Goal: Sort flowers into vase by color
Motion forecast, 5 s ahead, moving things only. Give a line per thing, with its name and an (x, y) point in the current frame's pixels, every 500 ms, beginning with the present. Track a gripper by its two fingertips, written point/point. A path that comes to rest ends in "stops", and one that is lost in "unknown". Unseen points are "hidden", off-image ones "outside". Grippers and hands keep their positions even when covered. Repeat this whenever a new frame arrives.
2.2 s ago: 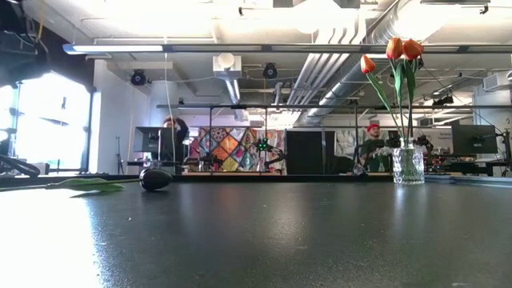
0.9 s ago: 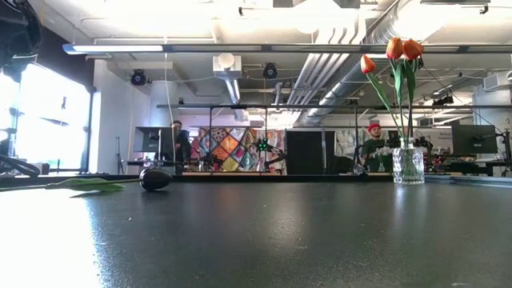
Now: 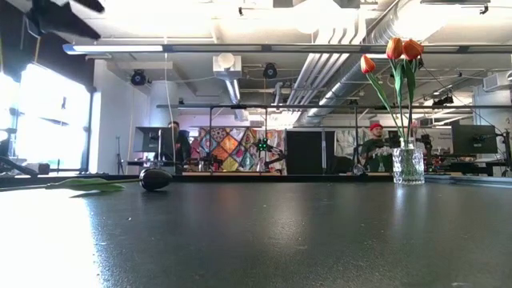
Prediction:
black tulip with green stem: (102, 184) (102, 184) (102, 184) (102, 184) (104, 172) (109, 109) (115, 47) hidden hidden hidden hidden
left gripper: (103, 10)/(99, 37) (126, 78)/(115, 90) (121, 165)/(110, 167) (120, 184)/(110, 181) (131, 177)/(121, 174) (143, 108)/(137, 106) (156, 38)/(152, 39) outside outside outside outside

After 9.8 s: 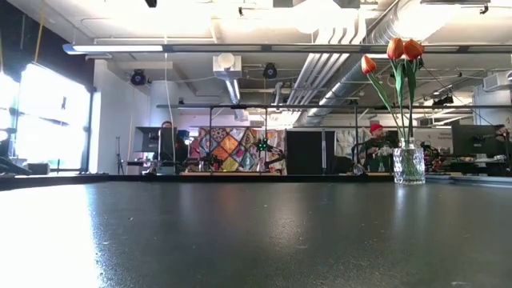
left gripper: outside (176, 5)/(176, 9) (160, 11)/(160, 15) (146, 27)/(146, 31) (140, 47)/(140, 51) (134, 65)/(134, 69) (134, 69)/(134, 73) (134, 66)/(134, 70) (134, 67)/(134, 71) stops
right gripper: outside outside outside outside outside (380, 32)/(380, 36) (388, 38)/(388, 42) (401, 40)/(401, 44) (403, 48)/(403, 53) (405, 51)/(405, 56) (409, 53)/(409, 57)

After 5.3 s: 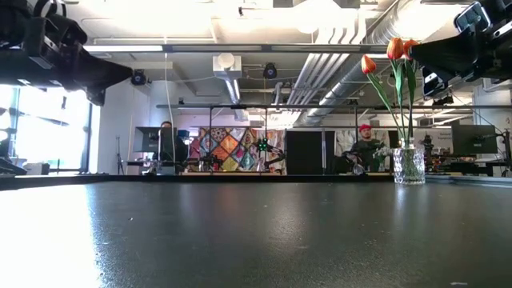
right gripper: (410, 49)/(410, 54) (410, 54)/(410, 58) (410, 61)/(410, 66) stops

